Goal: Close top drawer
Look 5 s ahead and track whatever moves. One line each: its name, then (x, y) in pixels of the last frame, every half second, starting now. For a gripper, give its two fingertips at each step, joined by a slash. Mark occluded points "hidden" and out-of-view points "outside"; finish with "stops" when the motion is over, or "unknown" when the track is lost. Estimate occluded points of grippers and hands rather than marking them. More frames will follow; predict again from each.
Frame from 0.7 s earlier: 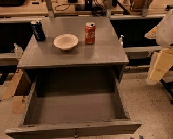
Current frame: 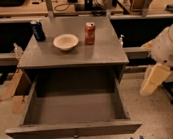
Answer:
gray wooden top drawer: (75, 104) (75, 104) (75, 104) (75, 104) (75, 104) (75, 104) (75, 104) (75, 103) (75, 99) (75, 94) (75, 88)
robot gripper with yellow fingers: (141, 47)/(144, 94) (138, 74)/(139, 106) (135, 101)/(134, 119) (131, 121)/(130, 129) (124, 129)/(124, 135) (119, 134)/(120, 138) (114, 137)/(115, 138) (109, 138)/(110, 138) (106, 135)/(108, 138) (103, 123)/(103, 128) (99, 115)/(99, 118)

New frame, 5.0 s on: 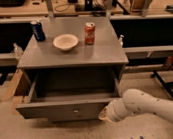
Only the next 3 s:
gray wooden top drawer: (75, 88) (75, 83) (74, 77) (74, 75) (74, 74) (74, 73) (74, 72)
robot gripper with yellow fingers: (99, 115)/(99, 118) (97, 106)/(97, 109) (95, 101)/(95, 103) (95, 96)/(95, 98) (95, 92)/(95, 95) (96, 90)/(96, 92) (96, 88)/(96, 90)

